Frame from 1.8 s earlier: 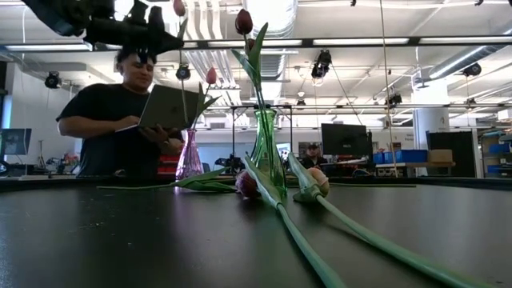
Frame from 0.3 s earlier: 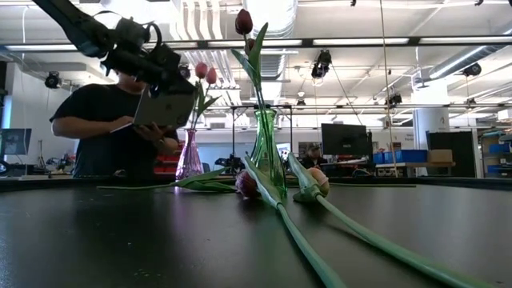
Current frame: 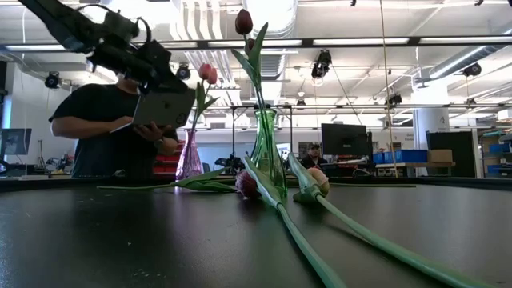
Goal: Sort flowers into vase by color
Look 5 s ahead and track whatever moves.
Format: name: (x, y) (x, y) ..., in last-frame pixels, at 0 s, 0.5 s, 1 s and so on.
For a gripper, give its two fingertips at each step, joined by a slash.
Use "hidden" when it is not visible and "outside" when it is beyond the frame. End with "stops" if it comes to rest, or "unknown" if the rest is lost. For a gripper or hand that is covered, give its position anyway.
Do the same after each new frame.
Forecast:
dark purple tulip: (192, 183) (192, 183) (192, 183) (192, 183) (192, 183) (188, 183) (197, 93) (189, 41) (188, 6) (198, 8) (201, 10)
robot's left gripper: (184, 90)/(187, 87) (158, 84)/(160, 80) (154, 90)/(154, 86) (160, 129)/(156, 122) (168, 170)/(164, 167) (159, 185)/(159, 185) (181, 102)/(181, 102) (191, 19)/(191, 19) outside outside outside
robot's right gripper: outside (300, 18)/(300, 18) (313, 53)/(313, 53) (316, 49)/(316, 49) (316, 49)/(316, 50) (316, 50)/(316, 50) (313, 43)/(313, 43) outside outside outside outside

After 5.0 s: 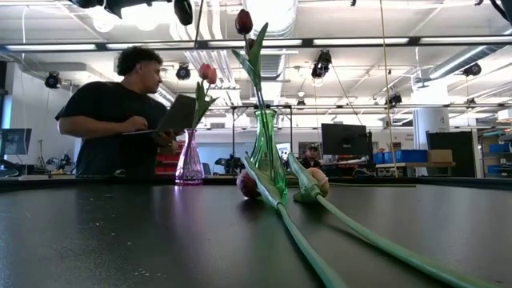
dark purple tulip: (201, 10) (204, 6) hidden hidden (272, 23) (274, 32) (271, 46) (278, 55) (295, 62) (302, 66) (300, 66)
robot's left gripper: outside outside outside outside outside outside (206, 2)/outside outside outside outside outside
robot's right gripper: outside outside outside outside outside (273, 16)/(273, 16) (266, 33)/(268, 36) (274, 25)/(284, 38) outside/(307, 13) (294, 10)/(309, 28) outside

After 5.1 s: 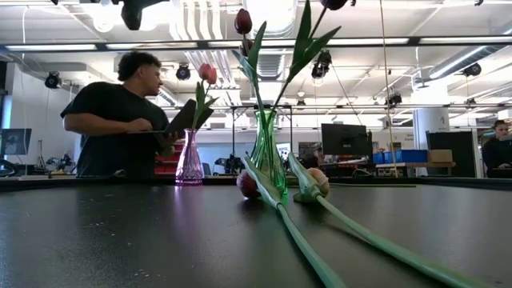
peach-pink tulip: (340, 214) (340, 214) (340, 214) (340, 214) (352, 176) (377, 91) hidden hidden hidden (230, 6) (224, 8)
robot's left gripper: outside outside (173, 5)/outside (172, 5)/outside (171, 5)/outside (170, 3)/outside outside outside outside outside outside
robot's right gripper: outside outside (375, 71)/(376, 73) (299, 154)/(329, 168) (307, 193)/(320, 197) (360, 101)/(361, 101) (379, 29)/(380, 29) outside outside outside outside

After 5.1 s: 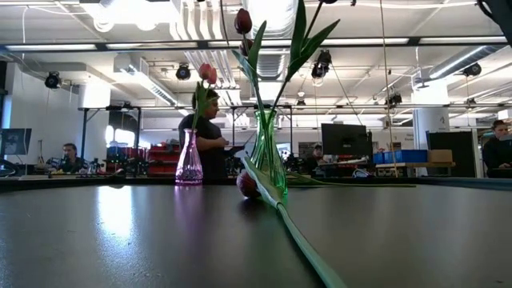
peach-pink tulip: (222, 8) hidden (186, 10) (183, 47) (192, 77) (196, 92) (193, 103) (191, 108) (194, 113) stops
robot's left gripper: outside outside outside (188, 43)/(188, 43) (197, 68)/(197, 68) (198, 82)/(198, 81) (193, 91)/(196, 86) (184, 92)/(187, 87) (165, 91)/(169, 86) (150, 78)/(153, 70) (150, 75)/(153, 67)

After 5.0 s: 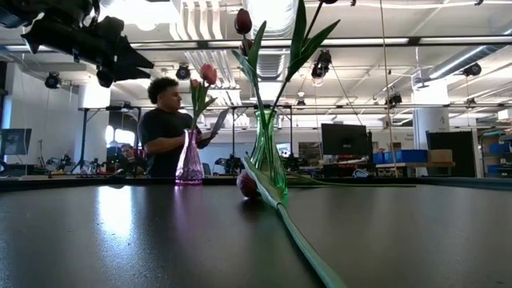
dark purple tulip: (280, 208) (280, 208) (280, 208) (283, 211) (250, 129) (209, 56) (218, 38) (253, 26) (280, 19) (272, 32) (264, 46)
robot's left gripper: (150, 75)/(153, 67) (153, 73)/(154, 65) (152, 68)/(153, 62) (151, 69)/(152, 62) (151, 68)/(151, 62) (151, 68)/(151, 62) (151, 68)/(151, 61) (151, 63)/(153, 57) stops
robot's right gripper: outside (233, 75)/(246, 82) (249, 157)/(284, 165) (261, 191)/(285, 195) (258, 171)/(259, 171) (195, 66)/(195, 66) outside outside outside (272, 24)/(272, 24) (263, 40)/(264, 41)

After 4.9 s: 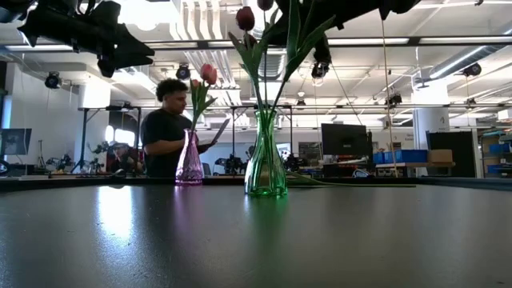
dark purple tulip: (265, 46) (262, 45) (268, 73) (294, 178) (295, 180) (295, 181) (296, 171) (299, 122) (302, 73) (302, 34) (285, 21)
robot's right gripper: (264, 41)/(264, 41) (260, 27)/(266, 35) (270, 8)/(276, 17) (276, 1)/(282, 8) (308, 77)/(315, 80) (297, 147)/(306, 152) (290, 179)/(307, 184) (297, 176)/(297, 176) (298, 87)/(298, 87) (305, 46)/(306, 46) (274, 8)/(274, 8)

